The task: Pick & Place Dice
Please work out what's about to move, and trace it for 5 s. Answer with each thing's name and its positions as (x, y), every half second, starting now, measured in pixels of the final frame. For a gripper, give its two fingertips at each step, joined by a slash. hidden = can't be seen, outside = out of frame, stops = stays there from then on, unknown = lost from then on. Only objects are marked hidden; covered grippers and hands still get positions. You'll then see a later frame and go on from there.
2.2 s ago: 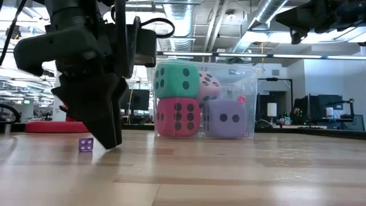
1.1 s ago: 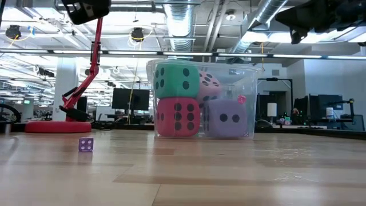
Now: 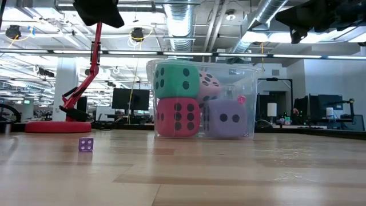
robot's left gripper: (122, 24)/outside (117, 52)/(103, 14) (153, 10)/outside outside (163, 46)/(158, 10) (127, 80)/(119, 65) (127, 80)/(119, 65) (125, 84)/(116, 70) (107, 109)/(96, 104) (94, 147)/(78, 156) (93, 148)/(78, 156)

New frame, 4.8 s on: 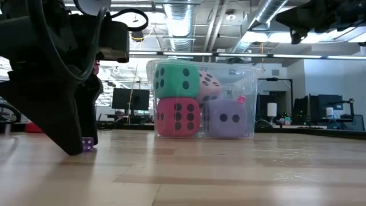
small purple die: (86, 145) (86, 145) (87, 144) (88, 144) (97, 124) (107, 104) (117, 84) hidden hidden hidden hidden
robot's left gripper: (93, 148)/(78, 156) (93, 149)/(79, 156) (91, 150)/(84, 154) (91, 151)/(87, 153) (90, 151)/(87, 152) (90, 151)/(87, 152) (121, 95)/(120, 93) (177, 24)/(179, 21) (183, 45)/(186, 43) (177, 54)/(183, 51) (173, 52)/(182, 47)

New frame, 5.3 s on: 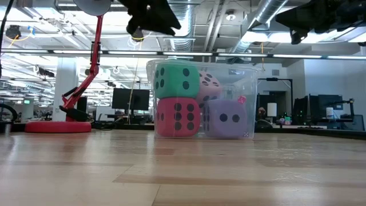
robot's left gripper: (176, 33)/(181, 28) outside outside outside outside outside outside outside outside outside outside

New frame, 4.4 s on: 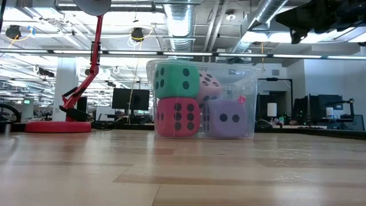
robot's left gripper: outside outside outside outside outside outside outside (3, 2)/(2, 2) (24, 95)/outside (7, 139)/outside outside
robot's right gripper: (276, 18)/(276, 19) (276, 20)/(276, 20) (276, 20)/(276, 20) (276, 21)/(276, 21) (276, 22)/(276, 22) (276, 22)/(276, 22) (276, 23)/(276, 23) (274, 27)/(273, 27) stops

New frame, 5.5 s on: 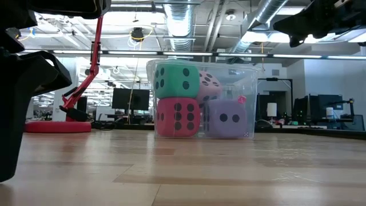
robot's left gripper: outside outside outside outside outside (157, 45)/(157, 41) (208, 24)/(210, 21) (214, 38)/(216, 36) (212, 43)/(214, 42) (215, 49)/(217, 48) (214, 56)/(216, 55)
robot's right gripper: (274, 27)/(273, 27) (274, 27)/(273, 27) (274, 27)/(273, 27) (274, 27)/(273, 27) (274, 27)/(273, 27) (273, 20)/(272, 20) (272, 15)/(272, 15) (265, 20)/(265, 20) (244, 32)/(244, 32) (235, 36)/(235, 36) (234, 33)/(234, 33)

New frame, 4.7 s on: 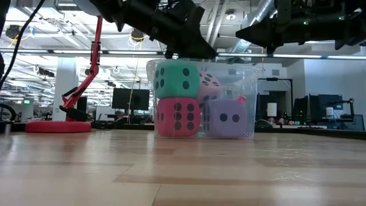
robot's left gripper: (213, 56)/(215, 55) (216, 51)/(218, 50) (218, 49)/(220, 48) (217, 50)/(219, 49) (204, 34)/(205, 33) (154, 14)/(154, 14) (126, 23)/(126, 23) outside outside outside outside
robot's right gripper: (235, 35)/(235, 36) (234, 30)/(234, 30) (212, 41)/(212, 41) (209, 45)/(209, 45) (227, 38)/(227, 38) (246, 18)/(246, 18) (251, 11)/(251, 11) (247, 17)/(247, 17) (247, 16)/(247, 16) (249, 24)/(249, 24) (249, 24)/(249, 24)

